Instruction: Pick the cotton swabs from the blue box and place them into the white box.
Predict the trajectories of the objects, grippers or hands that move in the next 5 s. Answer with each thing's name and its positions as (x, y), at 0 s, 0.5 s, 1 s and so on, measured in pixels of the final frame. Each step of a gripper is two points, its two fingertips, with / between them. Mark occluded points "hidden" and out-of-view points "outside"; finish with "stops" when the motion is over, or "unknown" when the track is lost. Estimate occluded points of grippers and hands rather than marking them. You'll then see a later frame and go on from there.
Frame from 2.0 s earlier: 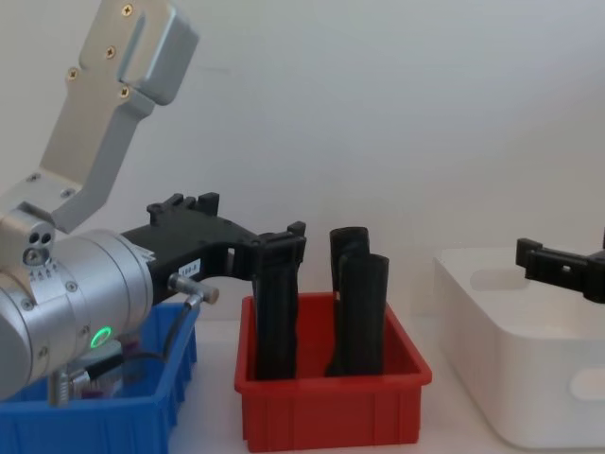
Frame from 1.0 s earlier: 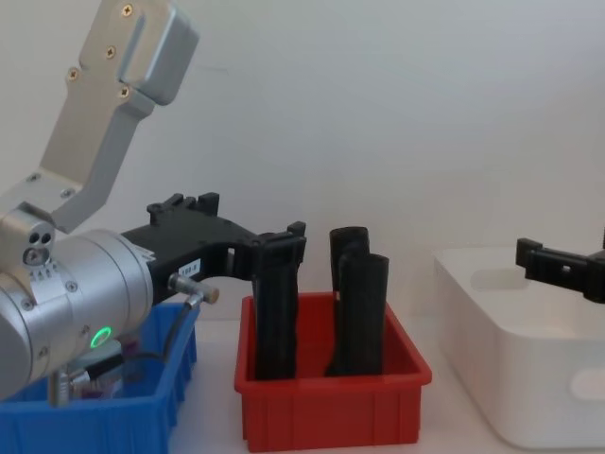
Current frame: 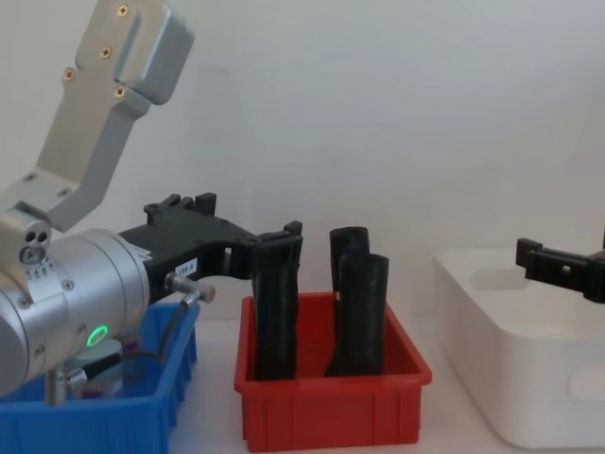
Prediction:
clear swab jar with light blue lid: (96, 380) (96, 380) (96, 380) (96, 380) (96, 380) (96, 380) (97, 380) (97, 377) (108, 353) (138, 300) (168, 246)
left gripper: (207, 203)/(294, 233) (170, 223)/(253, 246) (126, 252)/(204, 269) (84, 283)/(160, 299) (63, 310)/(138, 329) (58, 324)/(132, 341) (64, 338)/(128, 350) (73, 344)/(126, 352) (85, 317)/(136, 326) (116, 257)/(165, 269) (147, 197)/(195, 212)

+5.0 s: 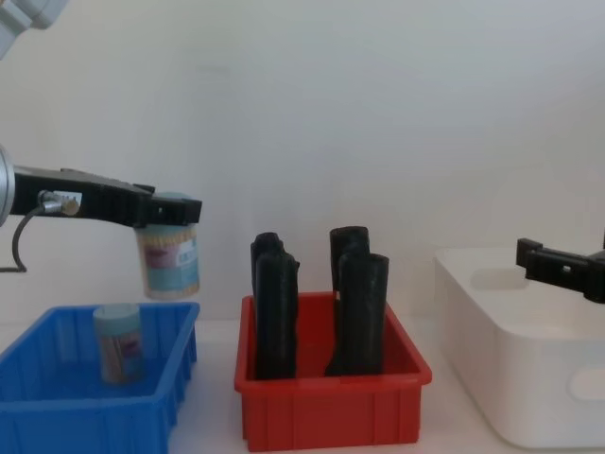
clear swab jar with light blue lid: (168, 246) (223, 230) (248, 227) (254, 227) (257, 227) (258, 227) (258, 227) (258, 227) (258, 227) (256, 226) (268, 223)
left gripper: (147, 197)/(195, 212) (206, 176)/(249, 191) (233, 169)/(274, 184) (240, 168)/(280, 183) (244, 167)/(284, 183) (245, 167)/(285, 183) (245, 167)/(285, 183) (245, 167)/(285, 183) (244, 167)/(284, 182) (242, 166)/(285, 182) (236, 165)/(292, 185)
right gripper: (523, 252)/(603, 237) (523, 252)/(603, 237) (519, 253)/(603, 237) (460, 269)/(541, 246) (379, 285)/(456, 252) (319, 287)/(393, 249) (281, 278)/(354, 240) (244, 269)/(315, 231) (223, 261)/(293, 228) (221, 255)/(284, 230) (233, 252)/(296, 228)

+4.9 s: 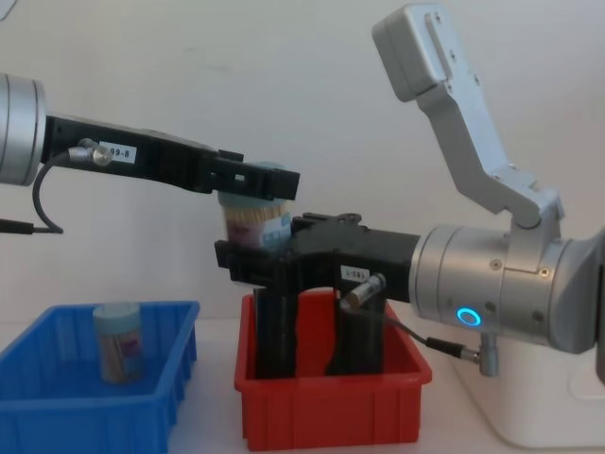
clear swab jar with light blue lid: (257, 225) (314, 217) (371, 208) (455, 214) (540, 219) (588, 244) (580, 299) (572, 354) (571, 365) stops
left gripper: (236, 165)/(292, 185) (236, 165)/(292, 185) (235, 165)/(292, 185) (235, 165)/(292, 185) (235, 165)/(292, 185) (235, 165)/(292, 185) (235, 165)/(292, 185) (235, 165)/(292, 185) (235, 168)/(293, 189) (235, 171)/(295, 195) (234, 175)/(296, 200)
right gripper: (222, 254)/(285, 230) (278, 243)/(341, 222) (335, 232)/(398, 214) (420, 234)/(478, 219) (506, 237)/(557, 224) (554, 246)/(603, 234) (544, 264)/(603, 251) (534, 283)/(603, 268) (539, 272)/(603, 258) (547, 254)/(603, 242) (556, 236)/(603, 225)

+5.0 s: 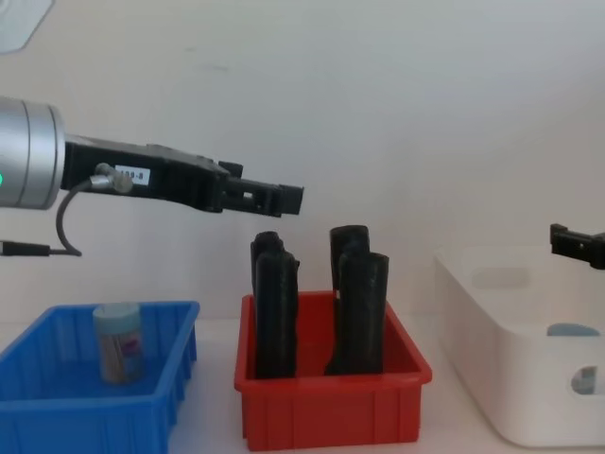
left gripper: (234, 175)/(296, 200) (230, 186)/(299, 215) (225, 198)/(302, 231) (220, 200)/(301, 232) (215, 201)/(299, 233) (210, 203)/(297, 234) stops
right gripper: (556, 236)/(603, 225) (544, 244)/(603, 231) (531, 252)/(603, 237) (528, 252)/(603, 238) (525, 253)/(603, 238) (522, 253)/(603, 238) (482, 263)/(560, 244) (443, 272)/(515, 250) (389, 285)/(458, 261) (352, 300)/(415, 274) (331, 308)/(386, 284)

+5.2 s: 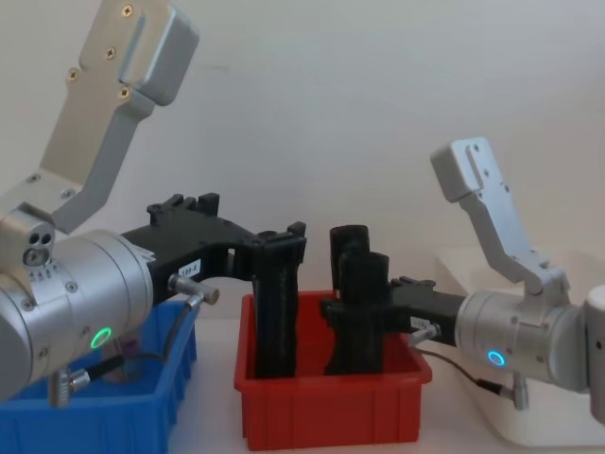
black roll of trash bags: (360, 335) (365, 308) (370, 282) (395, 247) (451, 199) (508, 151) (537, 179) (566, 207) (561, 250) (538, 329) (526, 360)
right gripper: (325, 309)/(376, 287) (336, 280)/(381, 261) (346, 250)/(385, 236) (376, 212)/(412, 201) (434, 161)/(471, 153) (493, 111)/(531, 104) (524, 139)/(562, 132) (555, 167)/(593, 161) (545, 196)/(588, 190) (509, 217)/(561, 211) (495, 222)/(565, 216)

